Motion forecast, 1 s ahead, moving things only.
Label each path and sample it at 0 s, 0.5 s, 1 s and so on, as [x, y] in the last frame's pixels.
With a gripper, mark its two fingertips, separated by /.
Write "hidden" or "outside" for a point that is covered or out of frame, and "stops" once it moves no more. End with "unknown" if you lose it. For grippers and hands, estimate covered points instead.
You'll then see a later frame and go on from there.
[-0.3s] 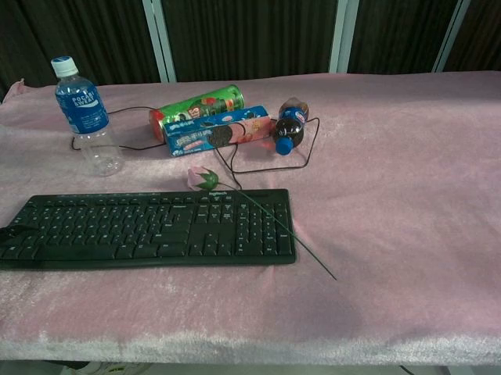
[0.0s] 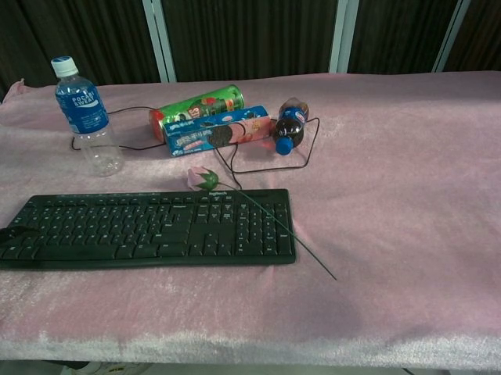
left gripper: [39, 229]/[38, 231] [49, 237]/[47, 239] [37, 225]/[35, 227]

